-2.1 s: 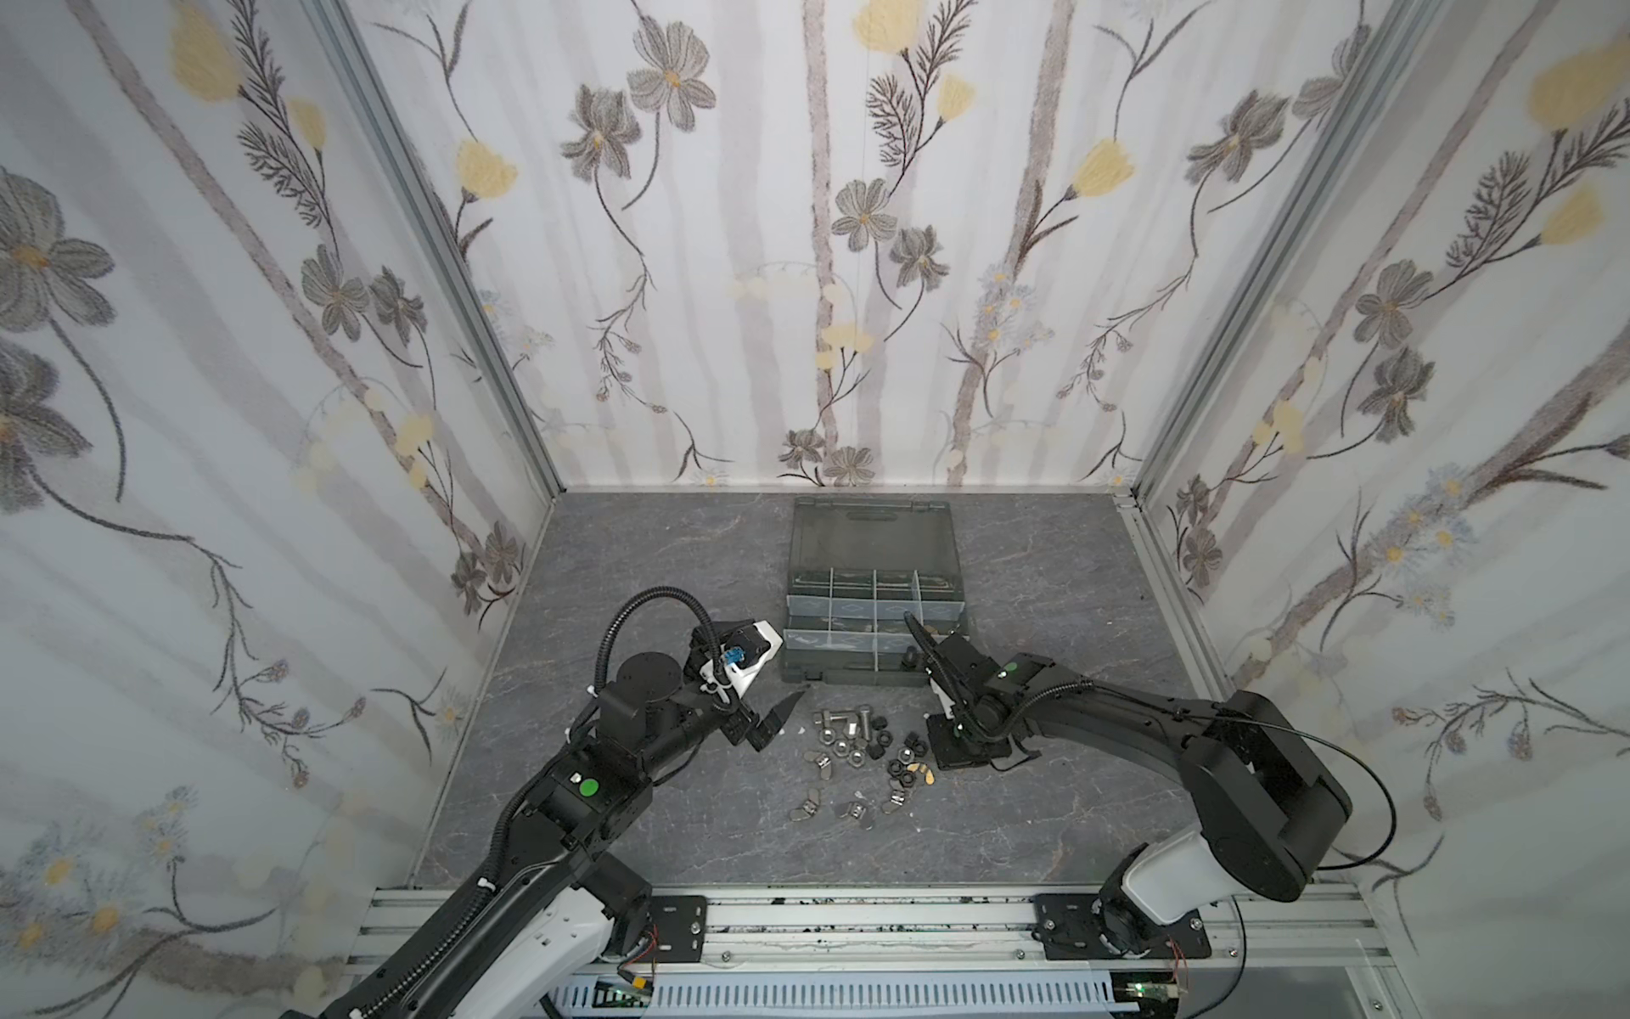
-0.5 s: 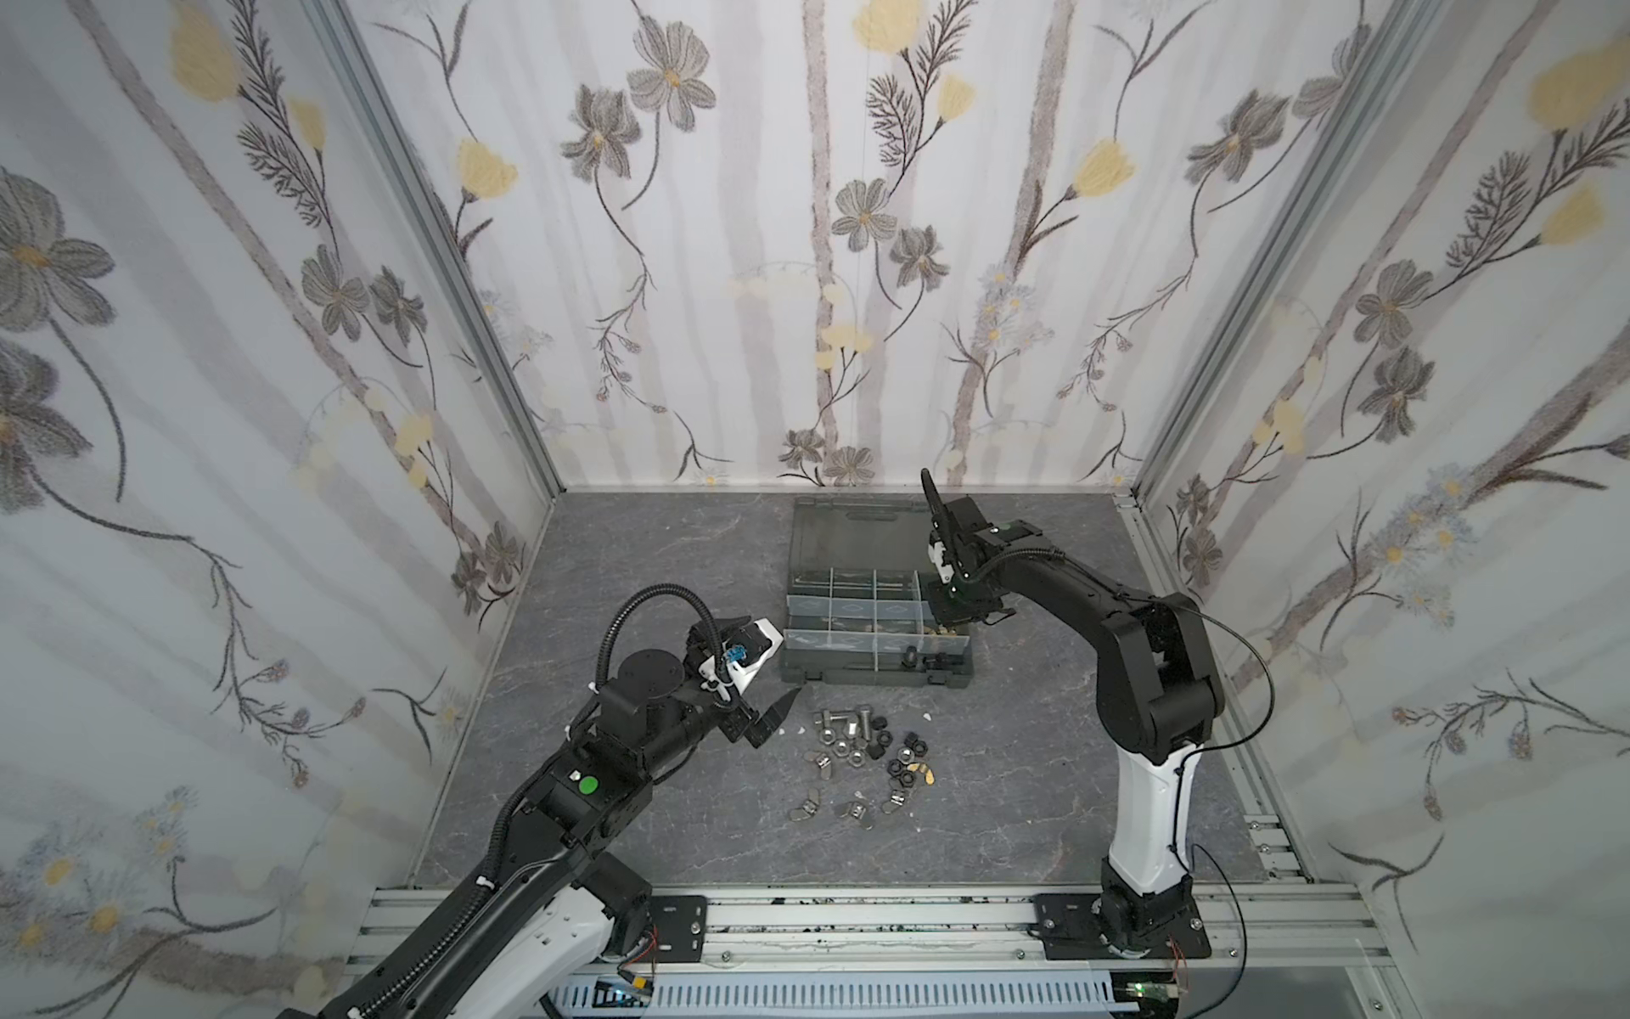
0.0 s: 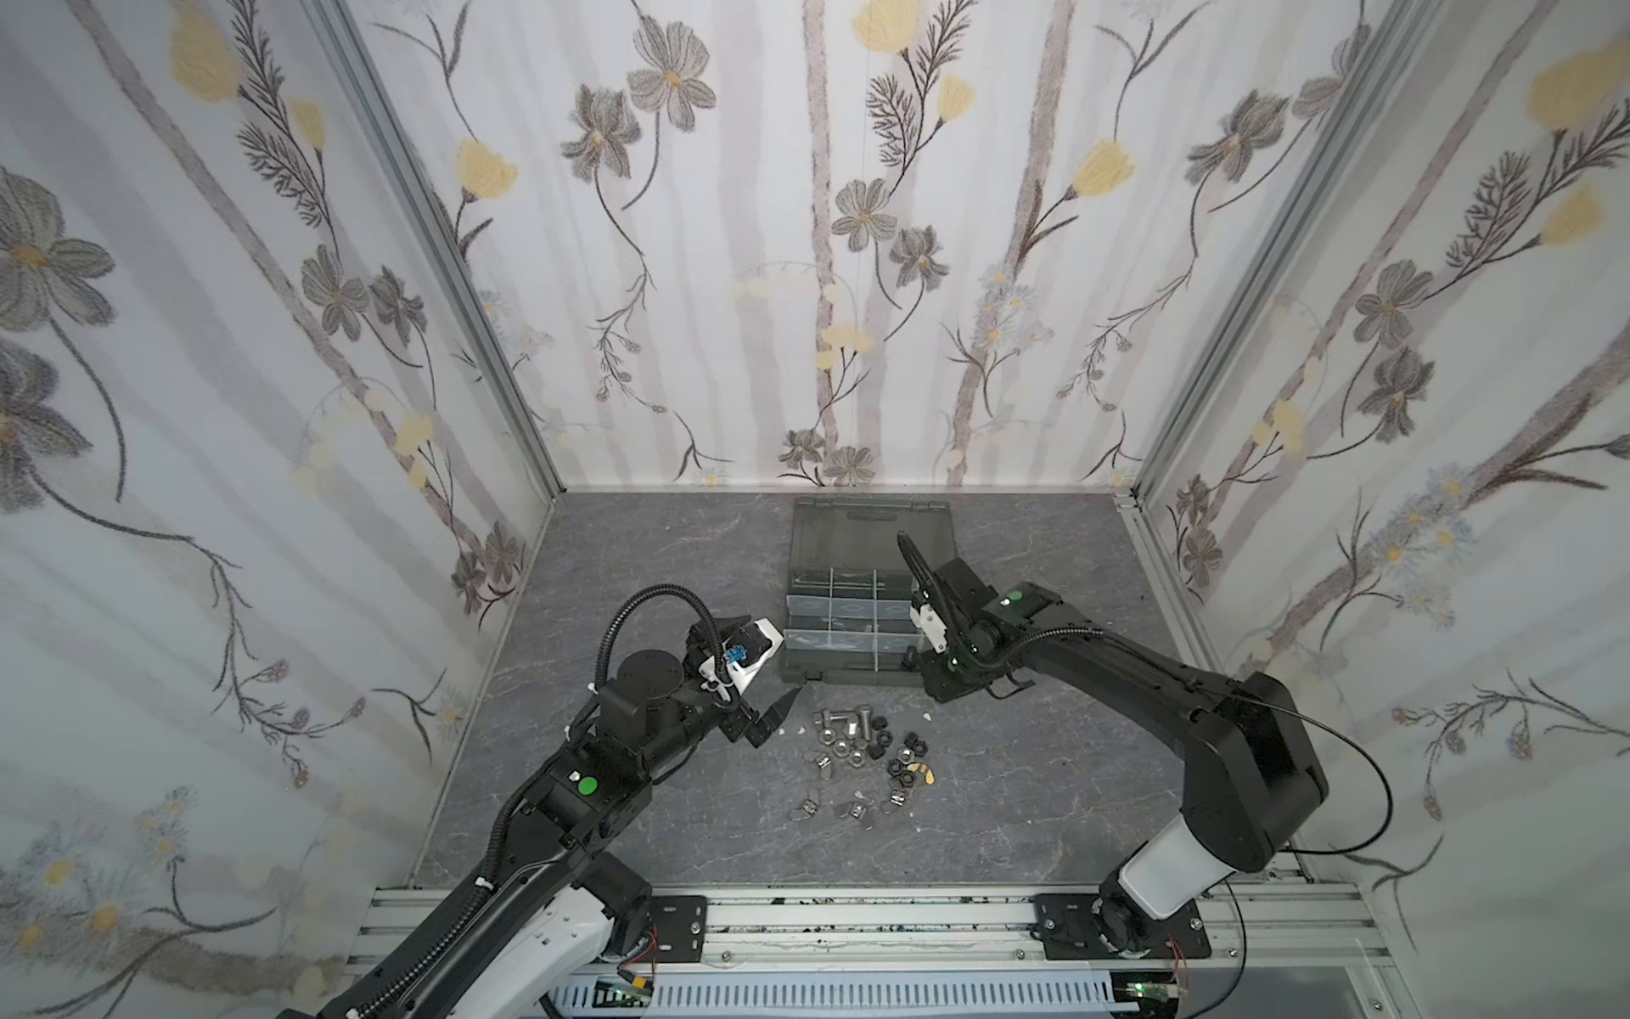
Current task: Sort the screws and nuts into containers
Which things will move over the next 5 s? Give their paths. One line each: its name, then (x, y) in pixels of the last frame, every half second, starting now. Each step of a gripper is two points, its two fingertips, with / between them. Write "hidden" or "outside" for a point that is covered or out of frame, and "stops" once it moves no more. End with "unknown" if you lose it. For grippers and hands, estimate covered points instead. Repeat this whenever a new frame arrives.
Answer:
second brass wing nut: (927, 774) hidden hidden hidden hidden hidden hidden hidden hidden (942, 627) (942, 627)
right gripper: (930, 701)/(927, 685) (926, 752)/(922, 736) (925, 781)/(921, 768) (925, 780)/(922, 769) (933, 710)/(931, 700) (941, 652)/(938, 642) (944, 631)/(941, 619) (945, 639)/(940, 624) (907, 734)/(899, 721) (909, 746)/(899, 734) (914, 748)/(904, 737)

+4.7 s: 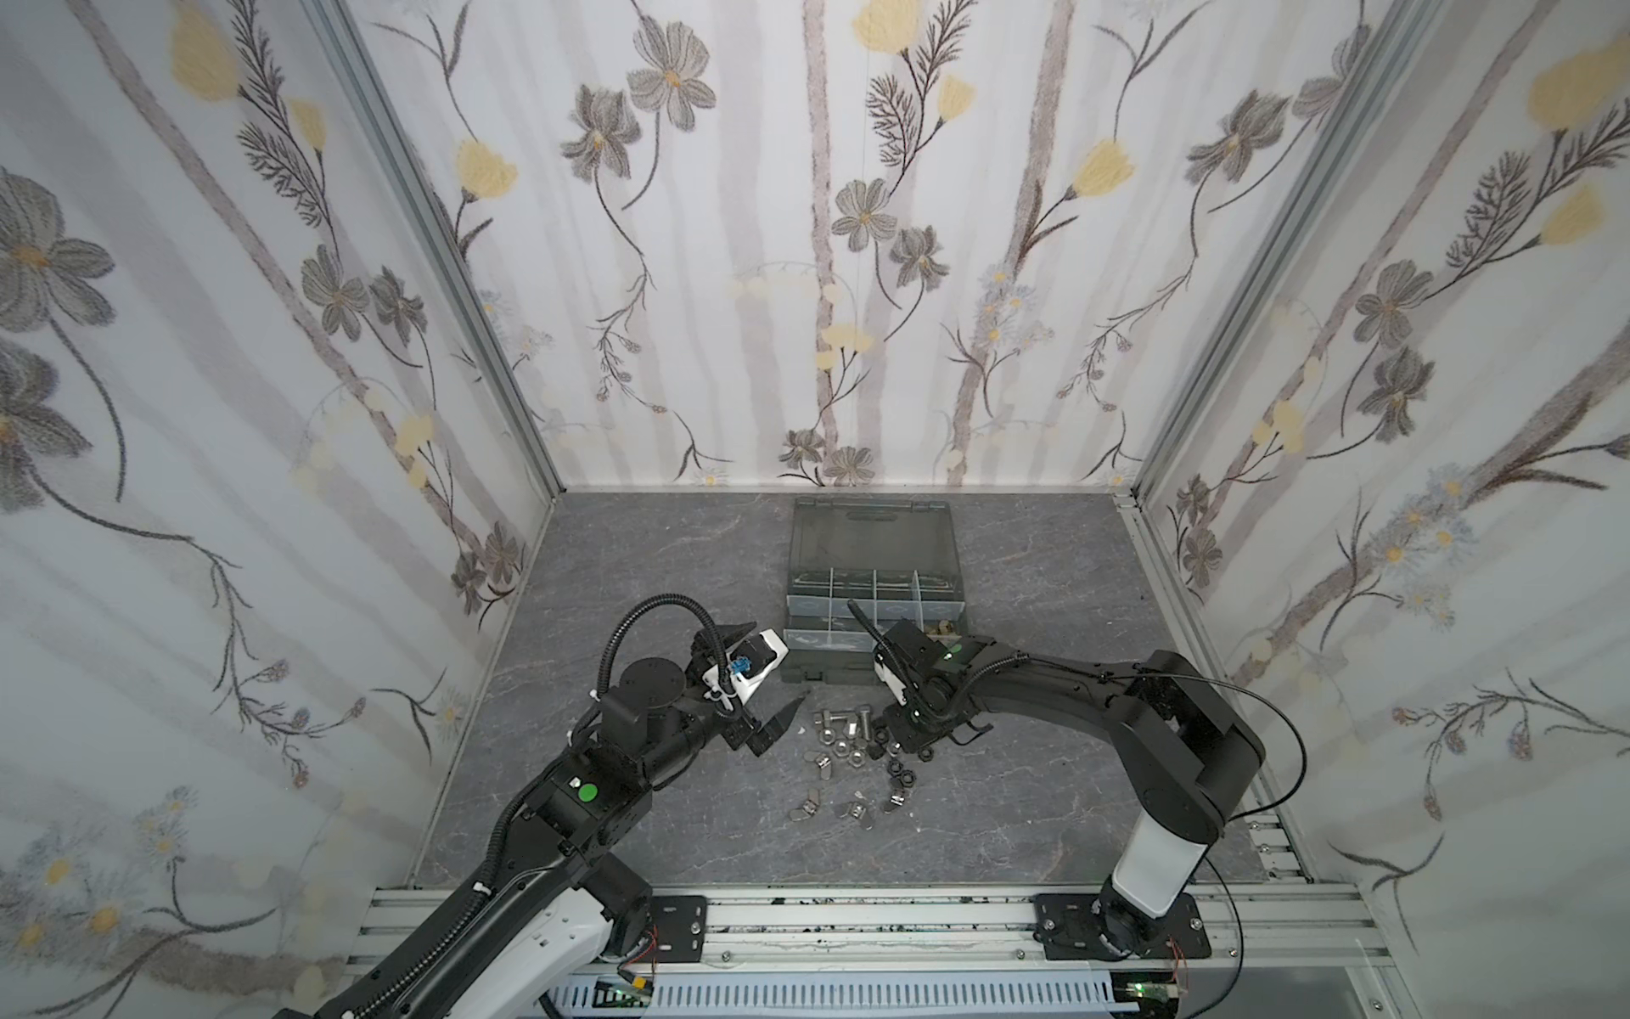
right gripper: (909, 752)/(899, 739) (917, 746)/(907, 736) (919, 754)/(909, 741) (916, 741)/(906, 729) (906, 685)/(896, 675) (899, 634)/(888, 624) (902, 646)/(890, 635) (917, 702)/(907, 689) (932, 758)/(924, 743) stops

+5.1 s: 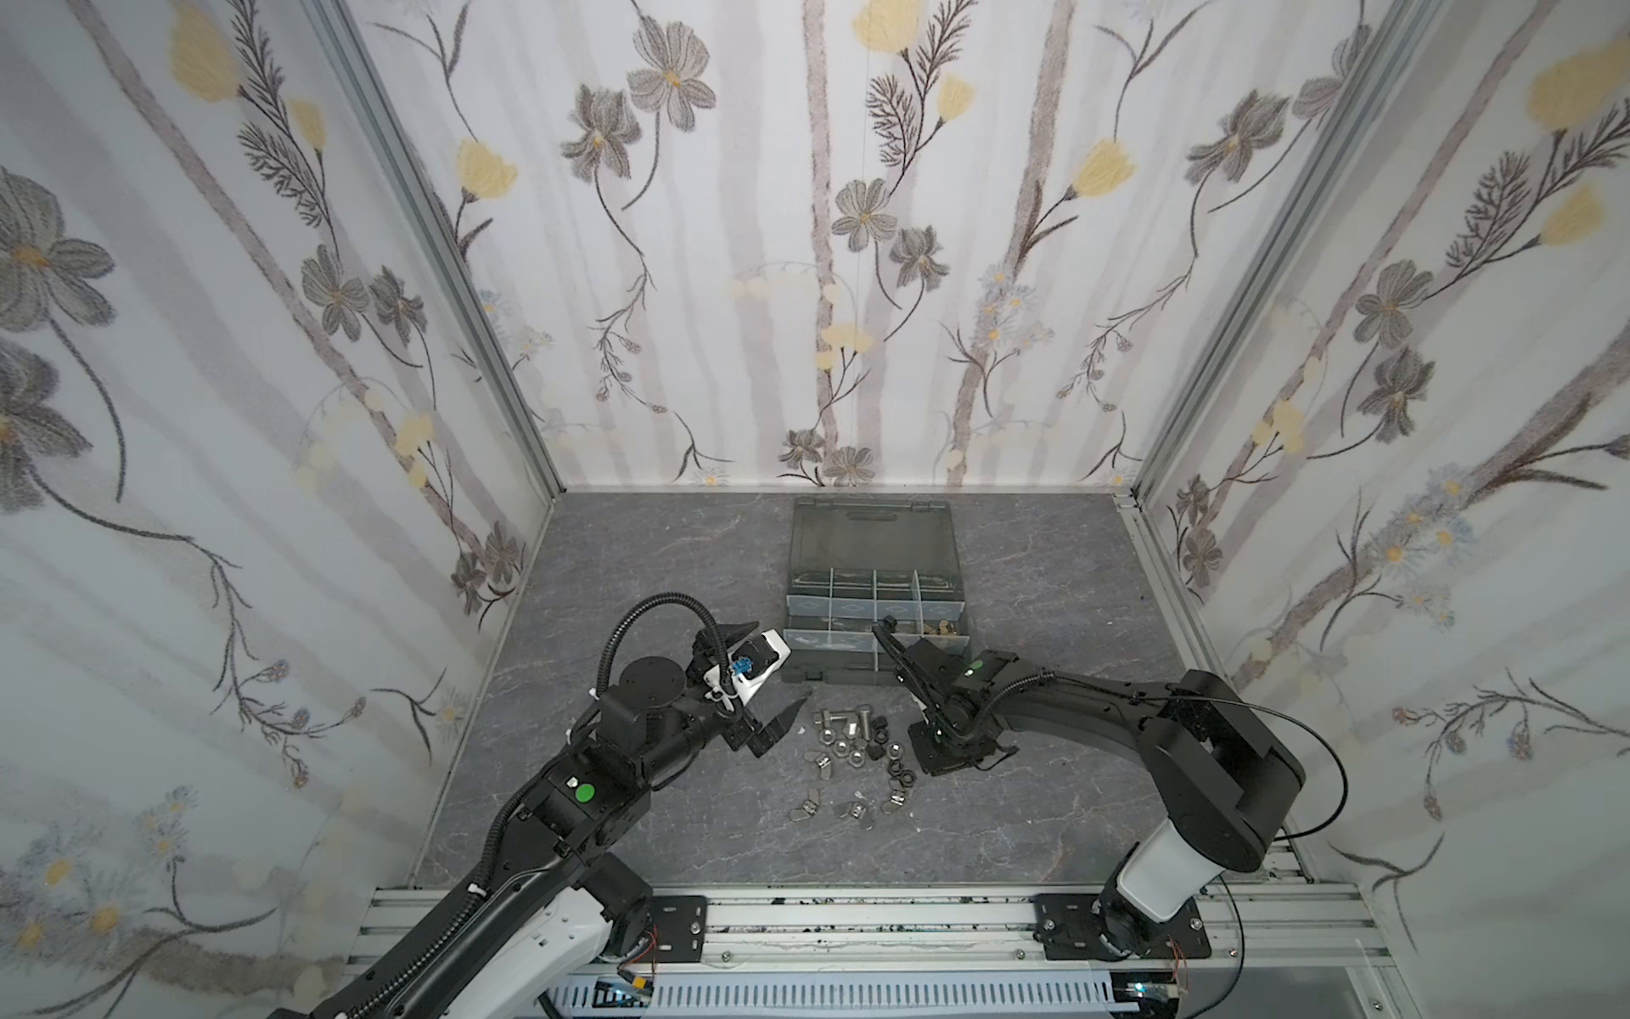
right gripper: (932, 769)/(922, 754) (930, 764)/(922, 754) (917, 657)/(907, 647) (904, 640)/(894, 630) (900, 643)/(890, 633) (903, 678)/(893, 667) (887, 712)/(877, 700) (879, 730)/(869, 717) (882, 729)/(872, 716) (889, 690)/(879, 679) (895, 652)/(885, 642)

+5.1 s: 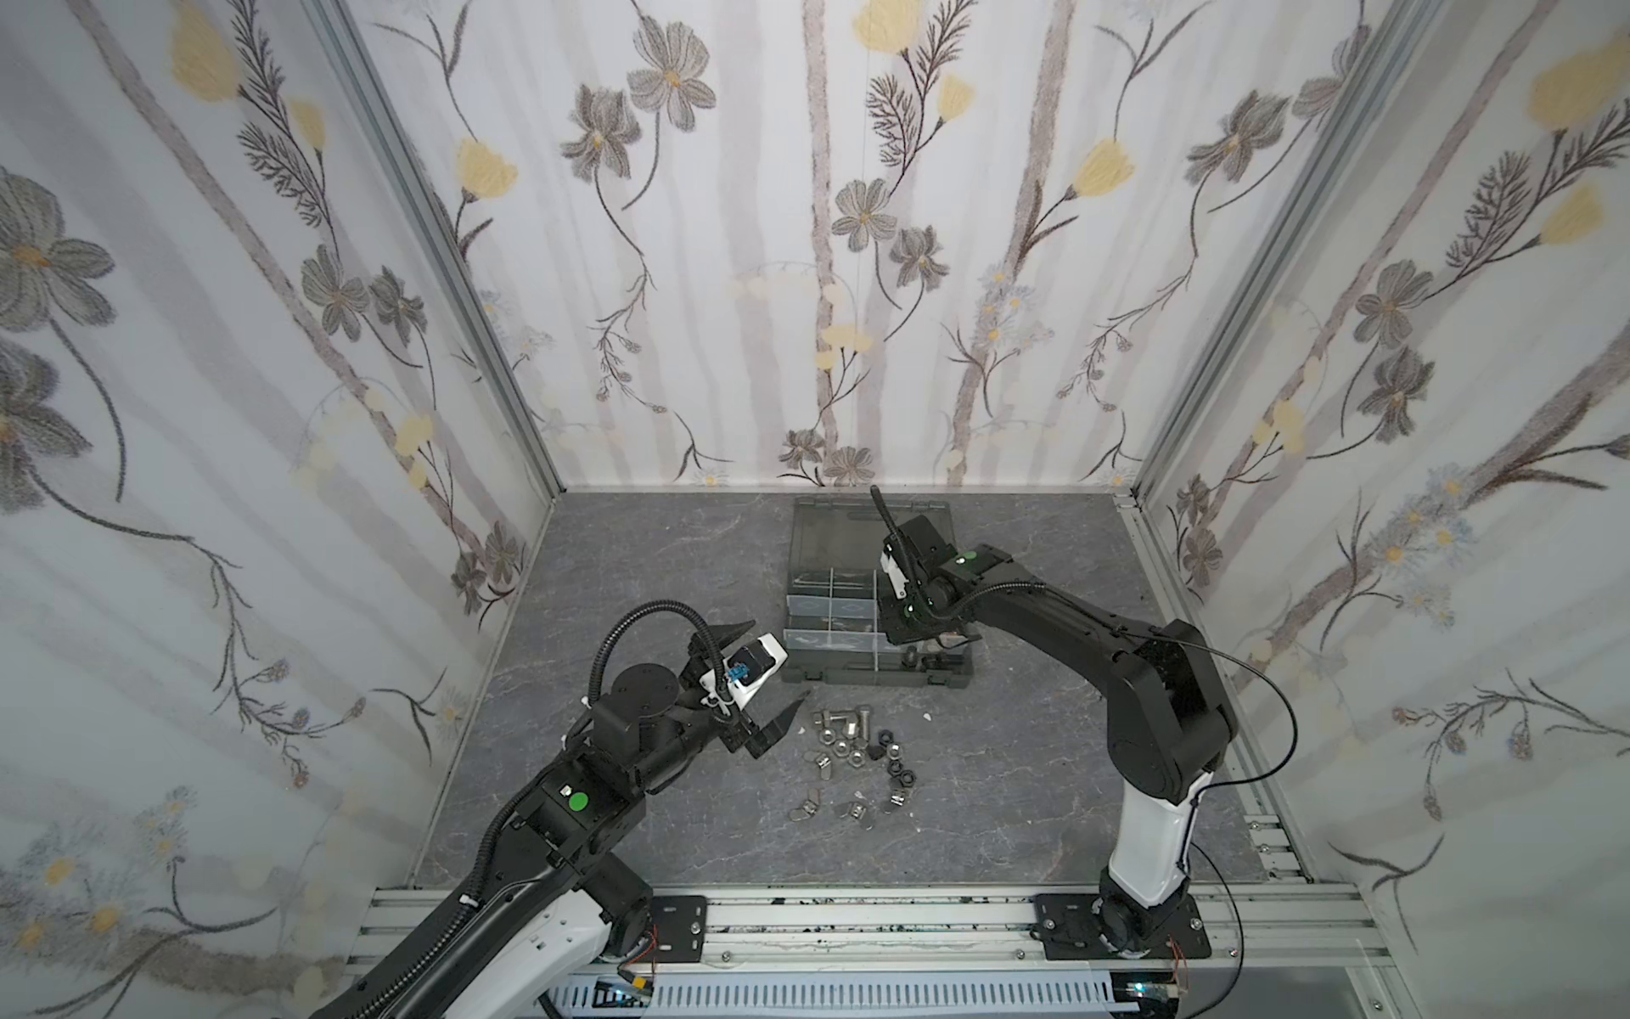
right gripper: (896, 645)/(886, 634) (896, 632)/(885, 622) (903, 638)/(891, 628) (908, 686)/(895, 676) (891, 740)/(879, 729) (881, 752)/(870, 739) (887, 711)/(877, 700) (896, 645)/(886, 634) (903, 660)/(892, 650) (910, 676)/(898, 666) (911, 718)/(898, 707)

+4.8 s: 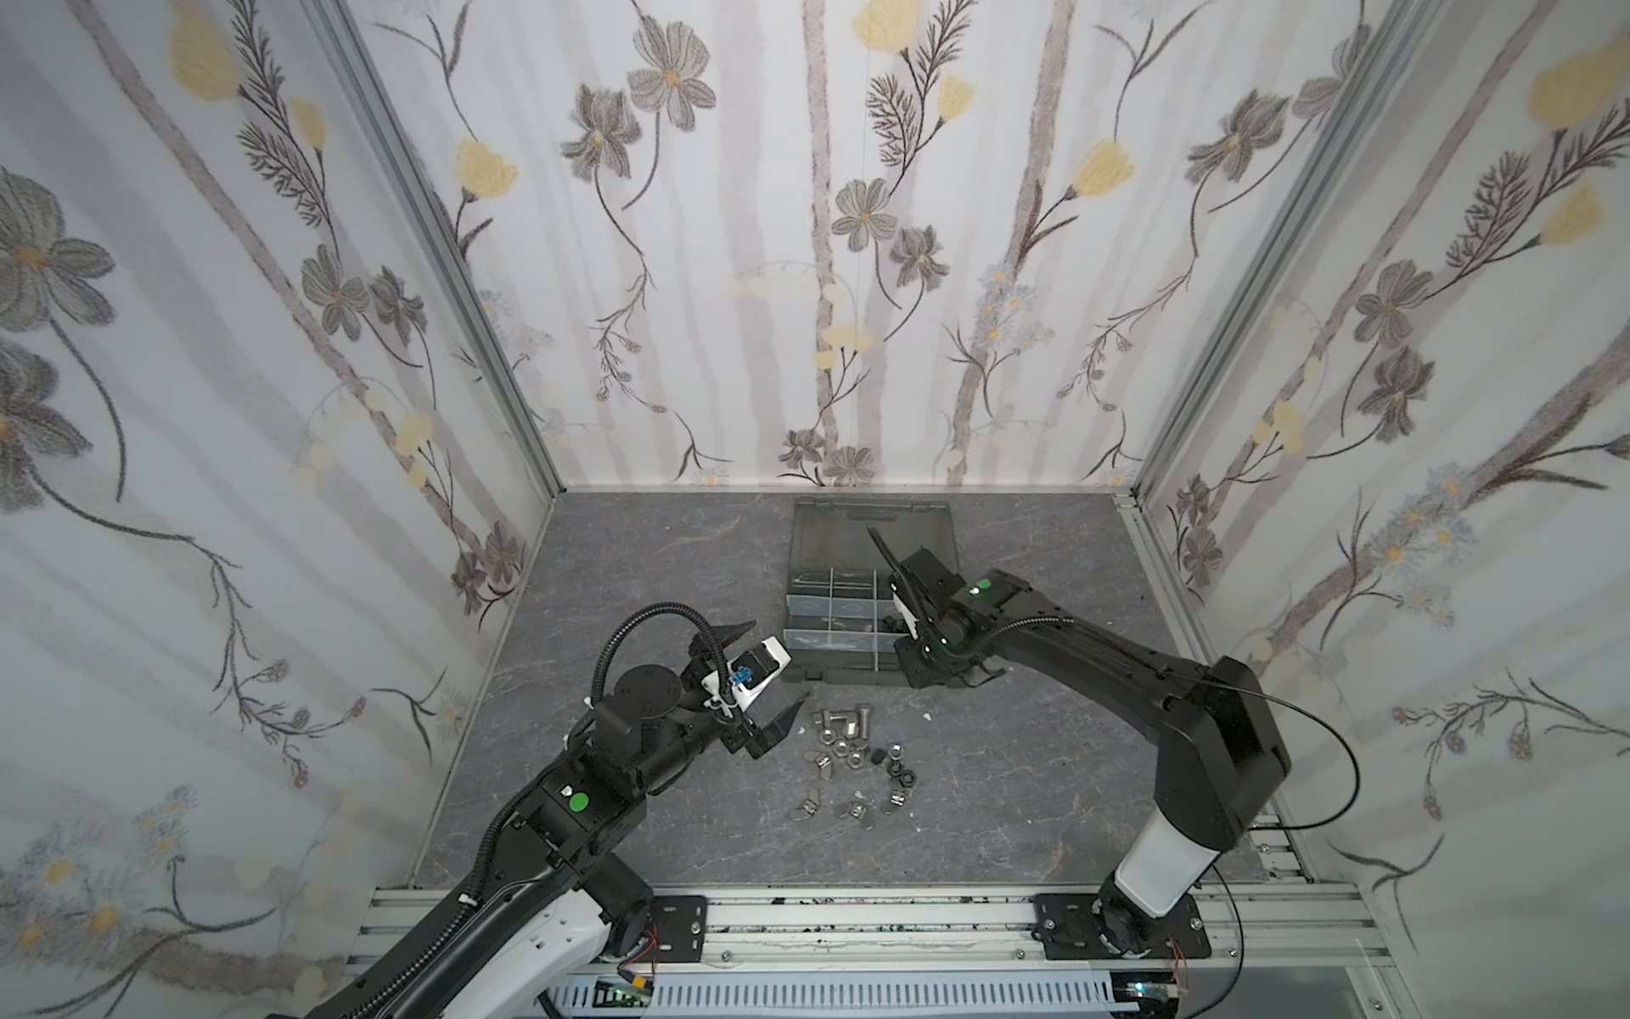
black hex nut: (907, 777) hidden hidden hidden hidden hidden hidden hidden hidden (894, 627) (894, 627)
right gripper: (914, 685)/(902, 675) (906, 768)/(893, 756) (905, 788)/(893, 776) (907, 791)/(894, 779) (907, 787)/(896, 777) (914, 685)/(904, 675) (911, 633)/(900, 623) (902, 630)/(890, 620) (912, 673)/(899, 662) (907, 772)/(894, 759) (894, 777)/(884, 764)

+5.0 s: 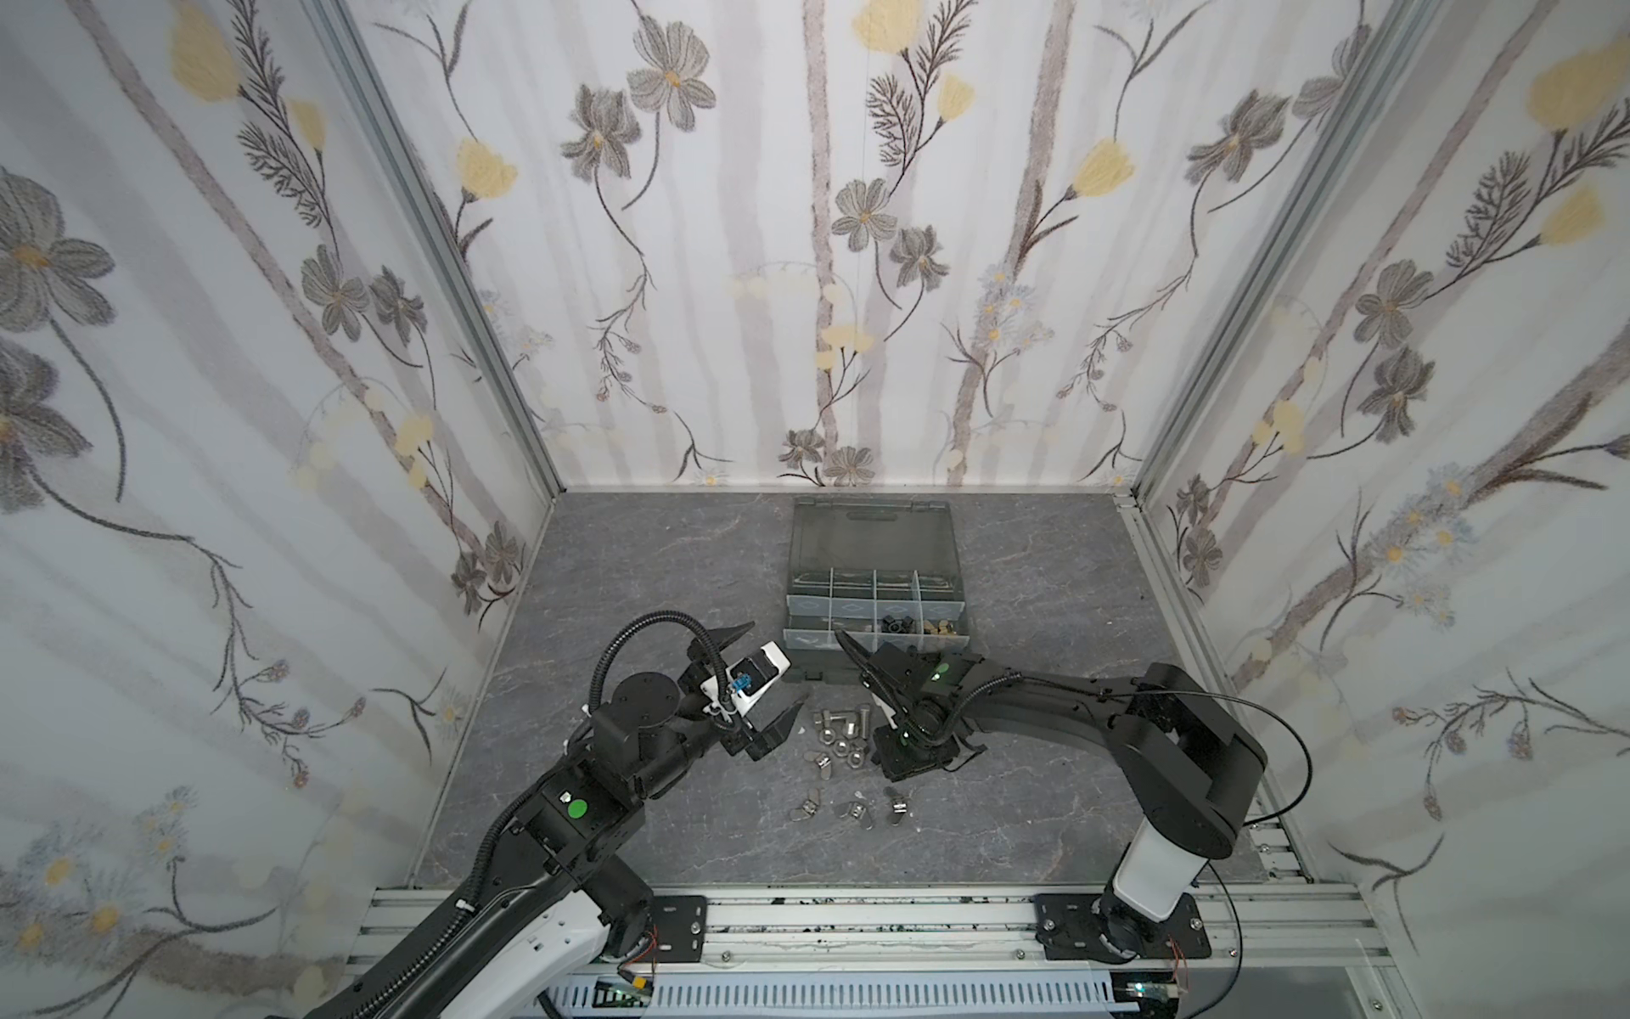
left gripper: (807, 695)/(754, 622) (807, 695)/(754, 622) (811, 695)/(757, 621) (814, 691)/(761, 617) (815, 690)/(762, 616) (815, 690)/(762, 616) (813, 688)/(762, 614) (815, 690)/(764, 614) (815, 688)/(764, 614) (820, 667)/(774, 601) (830, 632)/(787, 573)
right gripper: (894, 777)/(884, 764) (894, 775)/(884, 764) (895, 722)/(885, 711) (900, 649)/(890, 638) (900, 631)/(890, 621) (899, 632)/(887, 622) (904, 650)/(891, 640) (892, 742)/(879, 730) (899, 744)/(886, 731) (930, 731)/(925, 711) (927, 752)/(919, 734)

